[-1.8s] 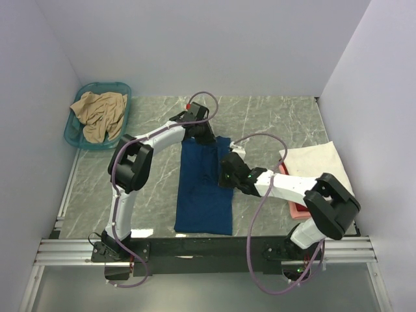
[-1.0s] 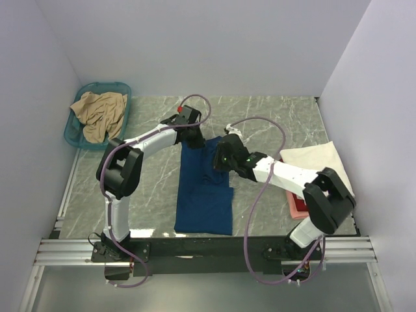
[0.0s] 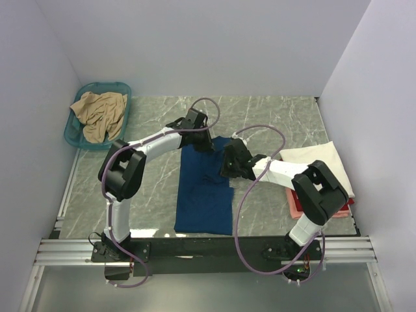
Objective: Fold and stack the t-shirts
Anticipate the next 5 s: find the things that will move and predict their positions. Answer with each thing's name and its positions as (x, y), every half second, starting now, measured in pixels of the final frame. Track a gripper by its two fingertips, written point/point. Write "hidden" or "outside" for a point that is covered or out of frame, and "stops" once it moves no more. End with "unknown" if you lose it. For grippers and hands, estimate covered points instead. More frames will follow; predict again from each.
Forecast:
blue printed t-shirt: (205, 187) (205, 187) (205, 187) (205, 187) (205, 187) (205, 186) (205, 182) (205, 178) stops
robot's left gripper: (213, 150)/(215, 150) (203, 152)/(203, 151) (200, 152)/(201, 152) (195, 142)/(198, 140) (175, 184)/(180, 181) (170, 206)/(178, 201) (174, 205)/(179, 202) (188, 204)/(189, 204) (186, 218)/(186, 218) (180, 216)/(183, 215) (175, 223)/(181, 220)
robot's right gripper: (220, 173)/(222, 173) (220, 173)/(222, 173) (221, 172)/(223, 173) (221, 165)/(224, 165) (207, 175)/(210, 175) (205, 176)/(207, 176) (207, 167)/(210, 167) (208, 190)/(211, 190) (218, 213)/(221, 213) (227, 216)/(231, 217) (229, 221)/(234, 222)

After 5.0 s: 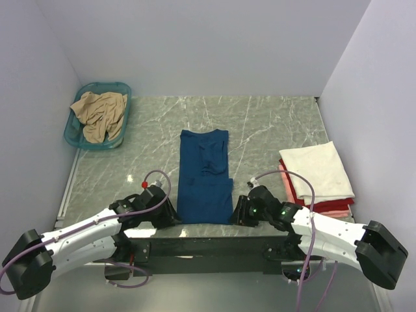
blue printed t-shirt: (205, 178) (205, 178) (205, 181) (205, 183) (205, 171) (203, 162) stops
robot's left gripper: (174, 224)/(181, 220) (178, 222)/(183, 219) (181, 222)/(181, 222) (184, 224)/(184, 224) (182, 187)/(182, 187) (184, 142)/(184, 142) (172, 138)/(177, 133) (196, 147)/(196, 147) (205, 162)/(205, 162) (204, 161)/(204, 161) (207, 168)/(207, 168)
robot's right gripper: (228, 221)/(234, 223) (226, 222)/(231, 223) (231, 221)/(231, 221) (236, 224)/(236, 224) (235, 186)/(235, 186) (225, 141)/(225, 141) (224, 132)/(229, 134) (223, 159)/(226, 160) (220, 169)/(222, 169) (224, 166)/(227, 167) (219, 151)/(231, 153)

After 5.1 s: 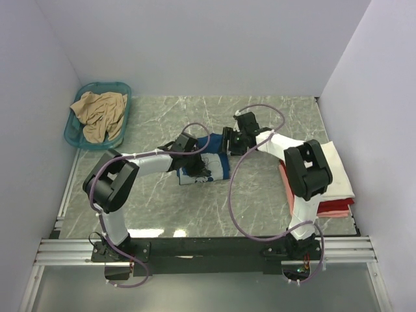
blue printed t-shirt: (203, 159) (203, 159) (206, 157) (238, 148) (280, 141) (298, 142) (307, 144) (315, 167) (319, 176) stops
robot's left gripper: (208, 174)/(208, 174) (208, 174)/(208, 174) (202, 163)/(202, 163) (199, 162)/(199, 162) (199, 165)/(199, 165) (200, 166)/(200, 166) (201, 165)/(201, 165) (202, 167)/(202, 167) (203, 168)/(203, 167) (184, 158)/(186, 157) (170, 165)/(173, 163)
robot's right gripper: (219, 152)/(230, 154) (217, 155)/(223, 155) (227, 156)/(227, 156) (261, 145)/(261, 145) (297, 135)/(297, 135) (314, 133)/(314, 133) (324, 130)/(324, 130) (324, 151)/(331, 161) (312, 155)/(326, 173) (243, 158)/(262, 165) (233, 168)/(252, 172)

